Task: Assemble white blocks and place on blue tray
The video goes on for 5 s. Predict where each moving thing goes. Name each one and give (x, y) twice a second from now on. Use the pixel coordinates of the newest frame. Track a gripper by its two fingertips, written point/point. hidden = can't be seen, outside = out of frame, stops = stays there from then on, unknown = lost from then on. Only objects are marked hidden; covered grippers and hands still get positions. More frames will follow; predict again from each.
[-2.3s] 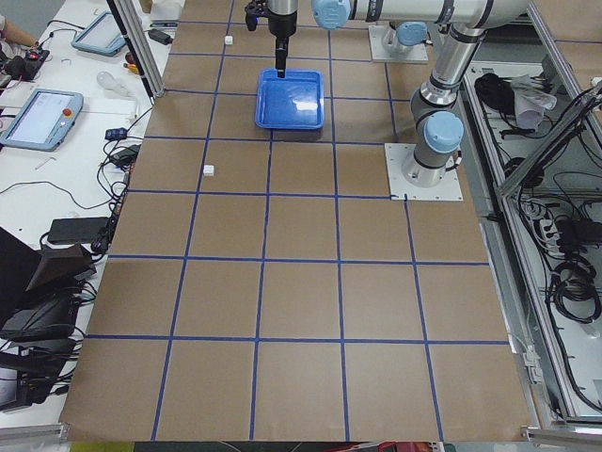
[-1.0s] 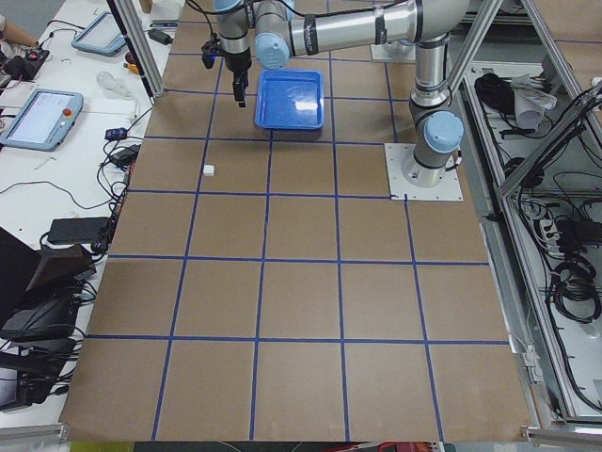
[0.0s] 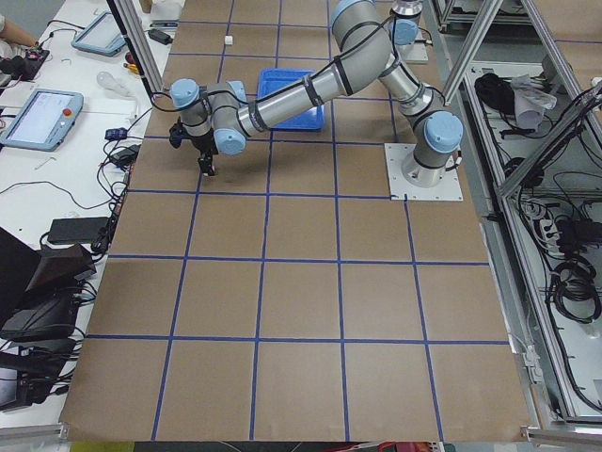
white block: (209, 170) (209, 170) (211, 167) (217, 156) (223, 144) hidden hidden hidden hidden hidden hidden
robot's left gripper: (213, 174)/(217, 155) (209, 181)/(211, 162) (210, 177)/(212, 165) (208, 172)/(210, 164) (213, 159)/(214, 152) (246, 129)/(247, 122) (271, 101)/(271, 95) (283, 102)/(283, 96) (288, 105)/(288, 99) (293, 104)/(292, 98) (294, 105)/(293, 98)
robot's right gripper: outside outside outside outside (250, 8)/(231, 6) (245, 15)/(226, 15) (243, 26)/(225, 27) (240, 33)/(222, 34) (238, 35)/(221, 36) stops

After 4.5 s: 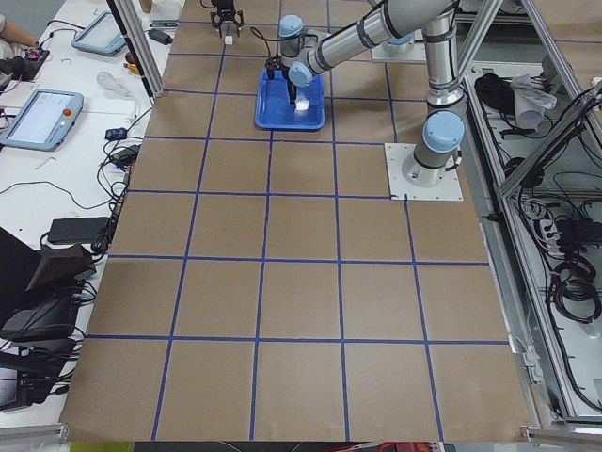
white block: (229, 40) (229, 40) (229, 40) (234, 38) (246, 34) (258, 31) hidden hidden hidden hidden hidden
robot's right gripper: (238, 37)/(222, 38) (237, 38)/(223, 39) (234, 39)/(226, 39) (234, 35)/(227, 35) (239, 23)/(231, 24) (255, 23)/(247, 24) (275, 38)/(267, 39) (287, 59)/(279, 59) (292, 75)/(284, 75) (293, 84)/(285, 85) (295, 89)/(287, 89)

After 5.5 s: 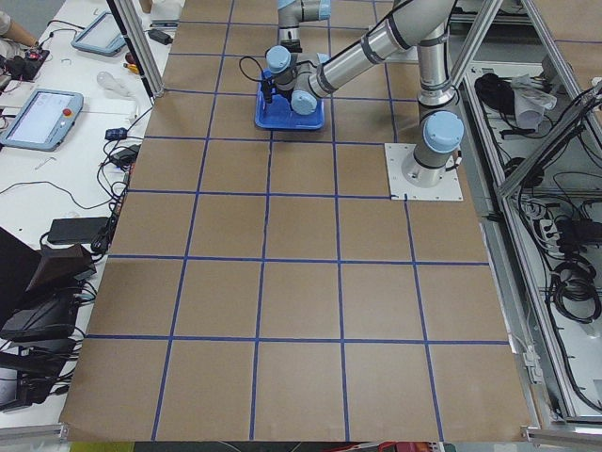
robot's right gripper: (298, 91)/(291, 92) (299, 92)/(292, 92) (300, 94)/(292, 94) (300, 95)/(292, 96) (304, 89)/(284, 88) (302, 68)/(284, 65) (290, 42)/(279, 35) (278, 9)/(273, 2) outside outside outside

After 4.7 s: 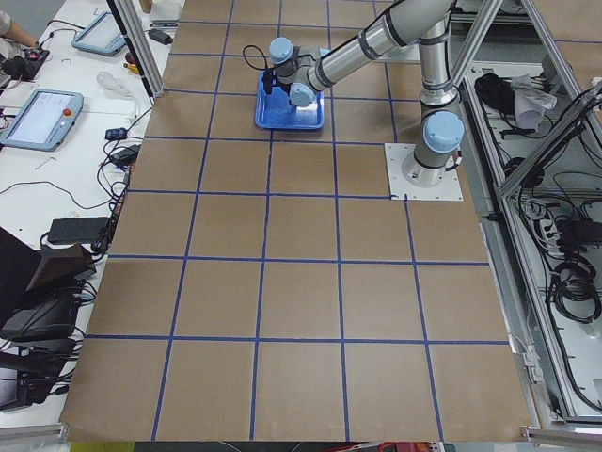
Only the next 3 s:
robot's left gripper: (295, 102)/(295, 102) (291, 100)/(291, 100) (285, 97)/(285, 97) (283, 93)/(283, 93) (283, 90)/(284, 85) (286, 83)/(288, 64) (291, 77)/(293, 58)

